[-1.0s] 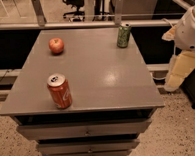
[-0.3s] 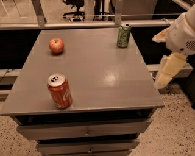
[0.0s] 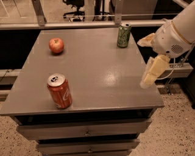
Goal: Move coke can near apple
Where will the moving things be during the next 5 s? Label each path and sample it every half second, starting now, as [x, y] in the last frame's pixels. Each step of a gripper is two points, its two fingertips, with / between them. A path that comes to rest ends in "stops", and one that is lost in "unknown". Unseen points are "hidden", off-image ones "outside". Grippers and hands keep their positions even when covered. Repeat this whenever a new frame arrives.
red coke can: [60, 91] [60, 91] [60, 91] [60, 91] [60, 91] [60, 91] [60, 91] [59, 89] [58, 86] [61, 71] [64, 56]
robot gripper: [137, 43]/[142, 87] [116, 53]/[124, 93] [99, 63]/[111, 100] [90, 65]/[101, 102] [82, 66]/[90, 104] [73, 68]/[79, 107] [63, 71]/[69, 112] [57, 74]/[58, 104] [51, 77]/[47, 96] [54, 61]/[50, 76] [58, 47]/[53, 60]

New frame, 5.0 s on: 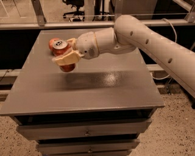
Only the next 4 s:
red coke can: [64, 56] [59, 47] [57, 40] [63, 38] [66, 39] [69, 41] [70, 44] stops
robot gripper: [58, 47]/[53, 60] [53, 38]/[48, 51] [51, 30]/[46, 43] [58, 29]/[53, 41] [62, 31]/[56, 42] [64, 32]/[58, 44] [66, 33]/[58, 49] [71, 30]/[60, 53] [78, 27]/[65, 54]

